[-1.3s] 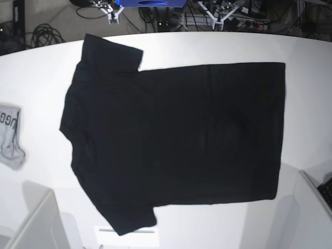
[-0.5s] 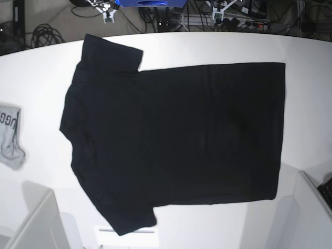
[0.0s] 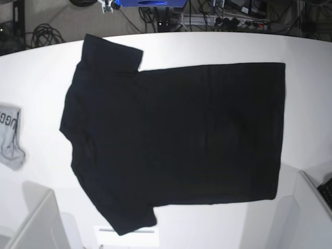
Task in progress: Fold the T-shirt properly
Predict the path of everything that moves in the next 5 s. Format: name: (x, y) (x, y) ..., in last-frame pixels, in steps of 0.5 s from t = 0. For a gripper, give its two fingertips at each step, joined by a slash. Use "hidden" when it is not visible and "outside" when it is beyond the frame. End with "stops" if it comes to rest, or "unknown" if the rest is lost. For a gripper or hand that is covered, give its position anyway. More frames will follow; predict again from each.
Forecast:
robot's left gripper: outside outside outside (277, 19)/(277, 19) (303, 37)/(302, 37) (306, 35)/(292, 39) (296, 43)/(279, 49) (291, 57)/(274, 63) (297, 65)/(281, 73) (291, 71)/(278, 81) (283, 74)/(282, 75)
robot's right gripper: outside outside (70, 7)/(70, 7) (39, 46)/(39, 46) (78, 68)/(78, 68) (78, 78)/(67, 71) (76, 70)/(66, 63) (90, 68)/(79, 62) (90, 63)/(90, 63) (91, 65)/(90, 65) (91, 66)/(91, 65)

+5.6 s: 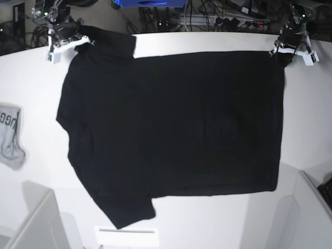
black T-shirt: (169, 125) (169, 121) (170, 122) (171, 125) (174, 136) (175, 141) (174, 144) stops
robot's left gripper: (283, 67)/(283, 67) (285, 63)/(285, 64) (287, 73)/(286, 73) (290, 83)/(289, 83) (295, 91)/(295, 91) (295, 99)/(294, 100) (296, 103)/(295, 103) (291, 112)/(290, 112) (293, 120)/(292, 120) (291, 121)/(291, 121) (304, 126)/(289, 133)
robot's right gripper: (81, 53)/(81, 53) (81, 53)/(81, 53) (79, 74)/(79, 74) (83, 94)/(82, 93) (82, 112)/(82, 111) (85, 123)/(85, 123) (92, 134)/(92, 134) (97, 142)/(96, 142) (96, 145)/(95, 145) (94, 149)/(94, 149) (95, 155)/(85, 149)

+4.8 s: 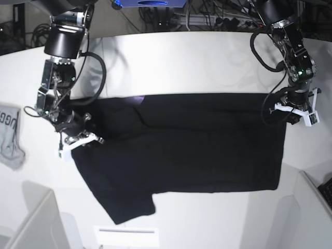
black T-shirt: (174, 147) (174, 147) (174, 147) (174, 147) (174, 147) (174, 145) (174, 136) (174, 127) (169, 113) (165, 103) (165, 99)
robot's left gripper: (293, 124)/(292, 124) (310, 127)/(288, 137) (313, 87)/(298, 101) (301, 94)/(288, 108) (289, 102)/(277, 116) (285, 104)/(279, 111) (286, 101)/(285, 102) (288, 89)/(287, 89) (280, 75)/(280, 76) (280, 58)/(279, 58) (280, 58)/(279, 58)
robot's right gripper: (95, 148)/(94, 148) (76, 150)/(67, 142) (66, 107)/(57, 91) (68, 109)/(60, 93) (72, 117)/(64, 102) (68, 111)/(65, 106) (66, 106)/(65, 105) (63, 89)/(63, 88) (52, 72)/(51, 70) (50, 62)/(49, 61) (50, 60)/(49, 59)

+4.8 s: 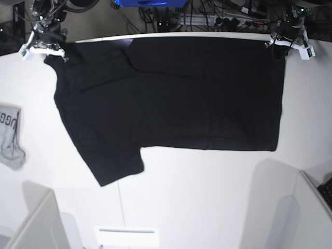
robot's left gripper: (280, 58)/(279, 58) (300, 52)/(285, 62) (319, 86)/(309, 93) (307, 121)/(298, 124) (308, 124)/(295, 129) (311, 123)/(299, 128) (309, 120)/(297, 125) (310, 124)/(293, 131) (301, 139)/(282, 147) (283, 151)/(264, 156) (280, 149)/(271, 152)
robot's right gripper: (50, 60)/(49, 59) (49, 66)/(41, 52) (34, 97)/(25, 85) (55, 140)/(43, 131) (71, 169)/(59, 160) (89, 172)/(75, 166) (96, 169)/(82, 165) (90, 166)/(89, 166) stops

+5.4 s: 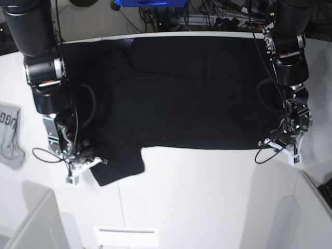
black T-shirt: (165, 99) (165, 98) (165, 98) (165, 97) (166, 96) (166, 91) (166, 86) (166, 82) (166, 77) (168, 72) (169, 69)
robot's left gripper: (275, 150)/(274, 150) (272, 150)/(271, 150) (274, 153)/(273, 154) (272, 147)/(271, 147) (282, 139)/(281, 140) (277, 124)/(277, 124) (291, 113)/(290, 113) (294, 108)/(293, 108) (294, 108)/(293, 108) (306, 103)/(305, 103) (303, 84)/(302, 84)
robot's right gripper: (90, 166)/(90, 166) (93, 167)/(93, 167) (87, 168)/(87, 168) (80, 167)/(80, 166) (76, 154)/(76, 154) (71, 141)/(71, 141) (71, 136)/(71, 135) (71, 131)/(71, 131) (60, 125)/(60, 125) (58, 114)/(58, 114) (56, 100)/(56, 99)

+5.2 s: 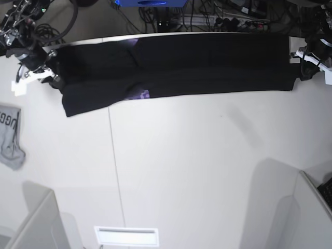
black T-shirt: (169, 68) (169, 68) (169, 68) (169, 67) (170, 69) (171, 76) (171, 84) stops
robot's left gripper: (302, 80)/(301, 80) (285, 71)/(285, 71) (290, 71)/(285, 71) (312, 78)/(294, 80) (282, 74)/(282, 74) (280, 84)/(280, 84) (289, 108)/(289, 108) (292, 91)/(290, 91) (299, 73)/(280, 77) (288, 76)/(271, 79) (275, 81)/(274, 81)
robot's right gripper: (59, 91)/(59, 91) (75, 78)/(75, 78) (73, 76)/(73, 76) (59, 87)/(58, 86) (80, 96)/(80, 95) (71, 111)/(70, 111) (64, 126)/(63, 126) (67, 123)/(66, 123) (67, 119)/(67, 119) (68, 115)/(68, 115) (79, 108)/(78, 108)

